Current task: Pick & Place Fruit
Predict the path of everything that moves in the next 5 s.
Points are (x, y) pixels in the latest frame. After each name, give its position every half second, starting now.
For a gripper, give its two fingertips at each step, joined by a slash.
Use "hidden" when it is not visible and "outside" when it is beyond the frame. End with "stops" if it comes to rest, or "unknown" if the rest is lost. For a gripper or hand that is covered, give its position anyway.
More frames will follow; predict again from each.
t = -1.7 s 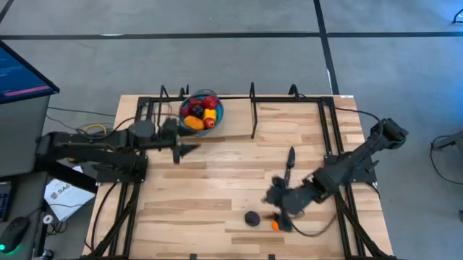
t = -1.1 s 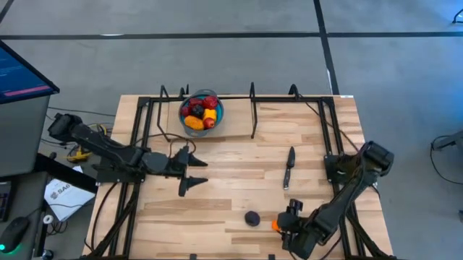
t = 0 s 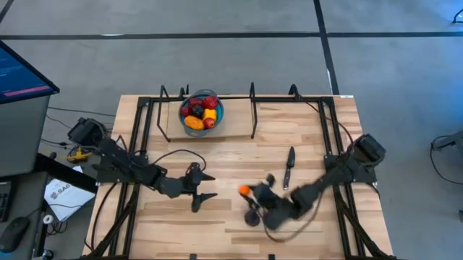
small orange fruit: (245, 190) (220, 135) (211, 113) (213, 113) stops
robot's left gripper: (216, 180)/(217, 194) (215, 181)/(217, 195) (213, 181)/(216, 194) (213, 181)/(217, 194) (214, 183)/(217, 197) (221, 184)/(221, 199) (246, 196)/(238, 211) (254, 214)/(242, 225) (257, 216)/(243, 228) (261, 214)/(251, 228) (257, 218)/(251, 227)
robot's right gripper: (241, 193)/(245, 187) (205, 138)/(208, 133) (208, 113)/(214, 108) (210, 112)/(217, 106) (208, 115)/(214, 106) (243, 168)/(245, 160) (271, 200)/(273, 194) (280, 196)/(282, 190) (275, 186)/(278, 182) (276, 194)/(278, 189) (276, 196)/(278, 192)

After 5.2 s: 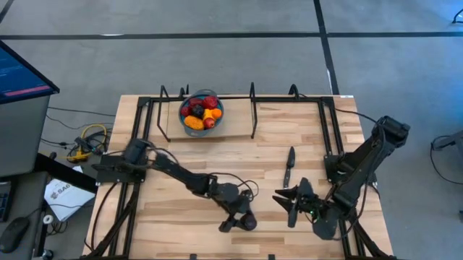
dark purple fruit: (248, 222) (221, 170) (205, 138) (195, 119) (194, 122) (192, 124) (189, 123) stops
robot's left gripper: (254, 221)/(248, 231) (226, 166)/(227, 179) (199, 115)/(206, 123) (193, 112)/(201, 119) (198, 109)/(206, 116) (198, 106)/(206, 115) (196, 101)/(203, 110) (196, 99)/(203, 109) (193, 96)/(201, 105) (196, 139)/(197, 151) (196, 194)/(194, 204)
robot's right gripper: (273, 197)/(275, 192) (257, 192)/(260, 188) (237, 186)/(240, 182) (232, 183)/(235, 178) (231, 181)/(234, 177) (231, 181)/(234, 177) (231, 182)/(234, 177) (231, 183)/(234, 179) (231, 183)/(234, 179) (248, 172)/(251, 168) (285, 181)/(293, 177)

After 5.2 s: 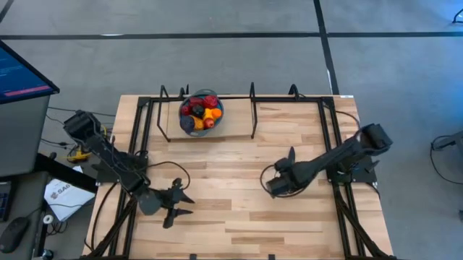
black knife: (289, 168) (287, 167) (274, 162) (256, 148) (238, 135) (234, 129) (234, 124) (234, 118) stops
robot's left gripper: (194, 203)/(193, 212) (187, 215)/(185, 223) (182, 220)/(180, 226) stops
robot's right gripper: (279, 182)/(290, 176) (282, 183)/(289, 180) (280, 190)/(283, 188) (246, 187)/(250, 186) (233, 154)/(236, 153) (223, 146)/(226, 146) (228, 137)/(232, 137) (230, 130)/(235, 130) (231, 129)/(235, 129) stops

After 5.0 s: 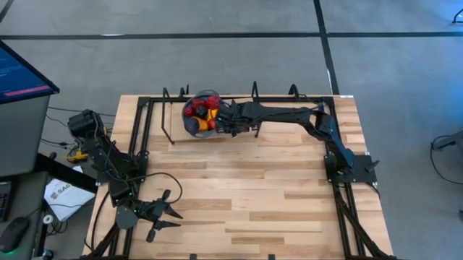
robot's left gripper: (182, 220)/(180, 226) (182, 220)/(180, 226) (183, 220)/(181, 226) (190, 179)/(191, 184) (182, 145)/(182, 145) (178, 134)/(178, 134) (174, 128)/(174, 128) (180, 134)/(180, 134) (178, 131)/(178, 131) (180, 130)/(180, 130) (185, 138)/(185, 138)
robot's right gripper: (230, 127)/(238, 127) (229, 144)/(234, 142) (248, 195)/(249, 188) (259, 230)/(260, 227) (254, 221)/(254, 220) (249, 213)/(249, 213) (248, 212)/(248, 212) (246, 210)/(246, 210) stops

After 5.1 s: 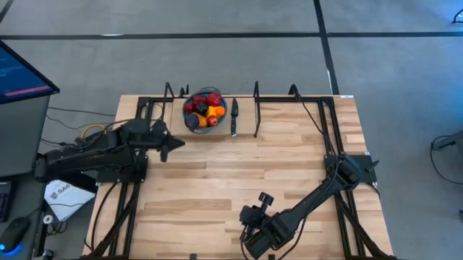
robot's left gripper: (185, 142)/(185, 142) (179, 164)/(179, 164) (174, 153)/(174, 153) (181, 151)/(181, 151) (182, 146)/(182, 147) (186, 149)/(186, 149) stops
robot's right gripper: (245, 210)/(245, 210) (250, 209)/(250, 209) (253, 195)/(253, 195) (260, 197)/(260, 197) (258, 187)/(258, 187) (265, 155)/(265, 155) (262, 138)/(262, 138) (275, 162)/(275, 162) (290, 167)/(290, 167) (292, 156)/(292, 156) (292, 162)/(292, 162)

